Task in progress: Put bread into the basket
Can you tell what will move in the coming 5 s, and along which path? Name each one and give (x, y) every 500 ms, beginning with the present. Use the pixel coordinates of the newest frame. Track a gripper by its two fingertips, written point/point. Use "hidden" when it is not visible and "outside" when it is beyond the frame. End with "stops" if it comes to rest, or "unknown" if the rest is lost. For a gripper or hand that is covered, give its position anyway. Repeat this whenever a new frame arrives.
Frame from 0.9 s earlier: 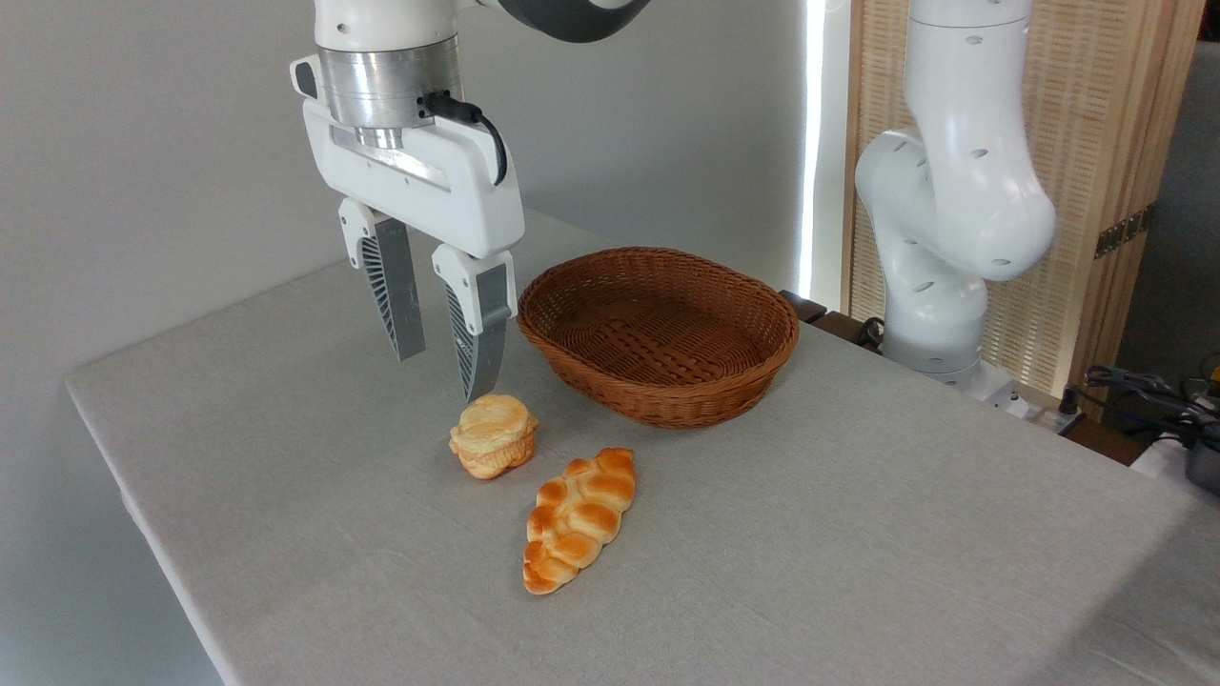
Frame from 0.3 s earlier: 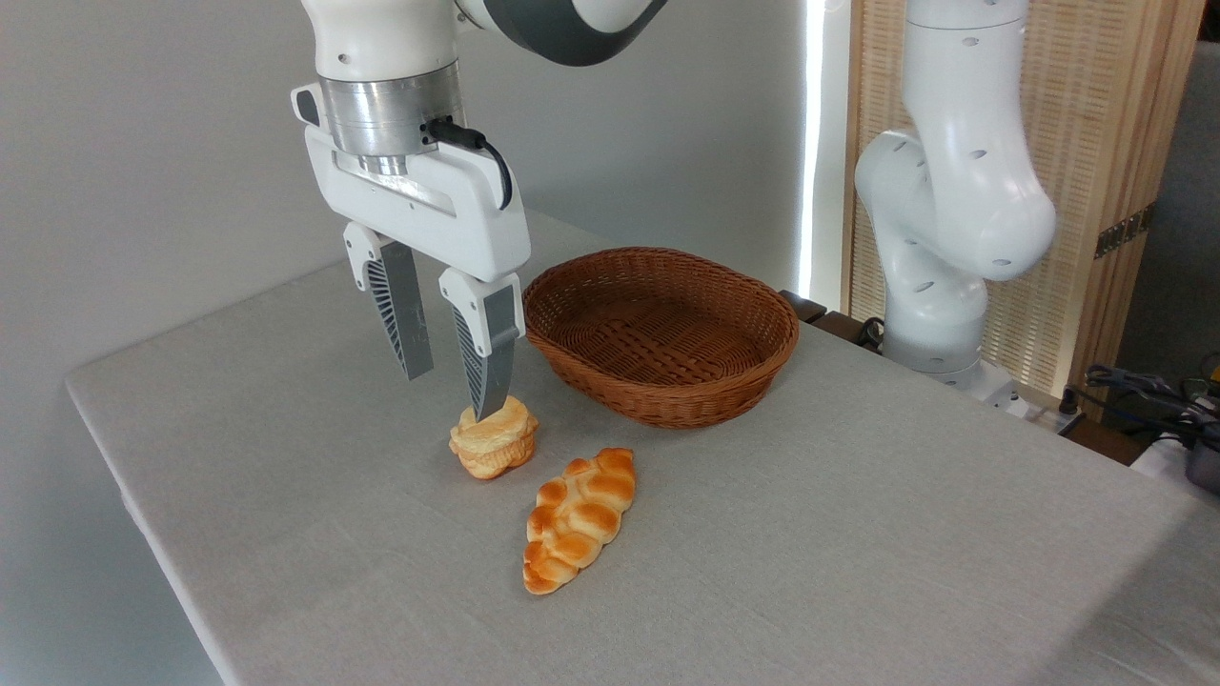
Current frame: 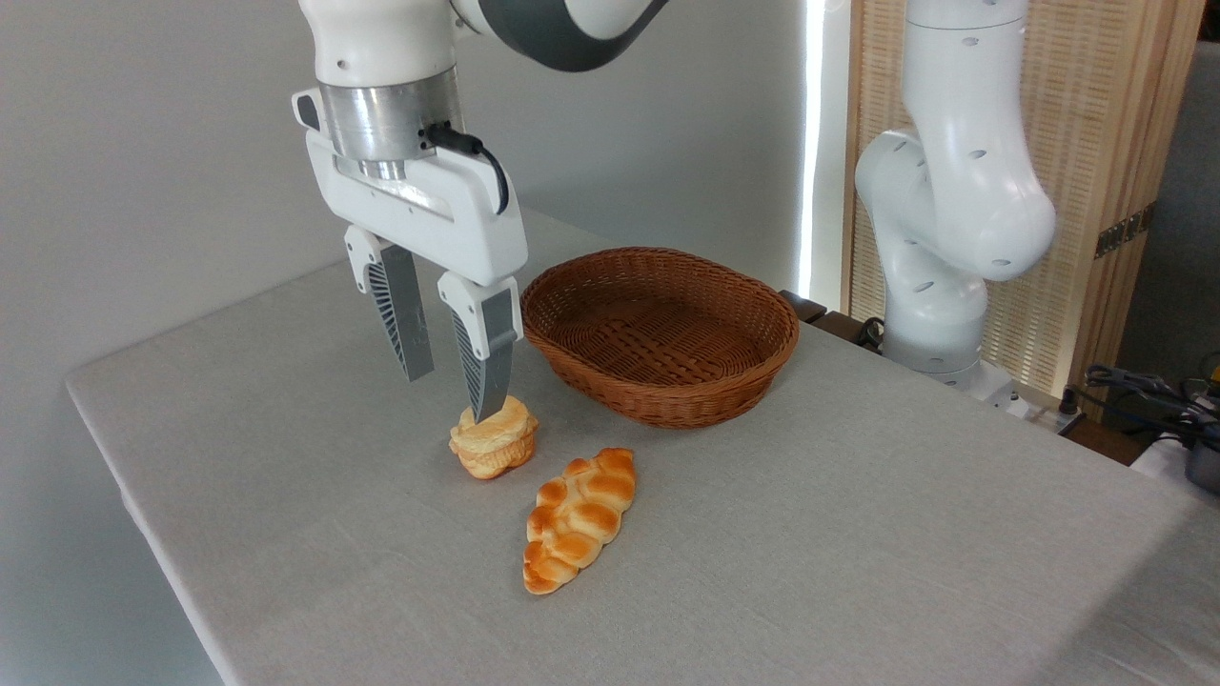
round golden bread roll: (494, 436) (494, 436) (494, 436) (494, 436) (492, 436) (490, 436) (484, 433) (473, 354) (539, 253) (561, 245) (579, 269)
white gripper with gray fingers: (419, 377)/(484, 421) (430, 381)/(483, 427) (450, 394)/(495, 438) (475, 414)/(517, 454) (476, 415)/(515, 454) (475, 415)/(512, 452) (472, 411)/(500, 441) (461, 332)/(490, 360) (528, 232)/(555, 257) (548, 226)/(577, 248) (555, 225)/(589, 246)

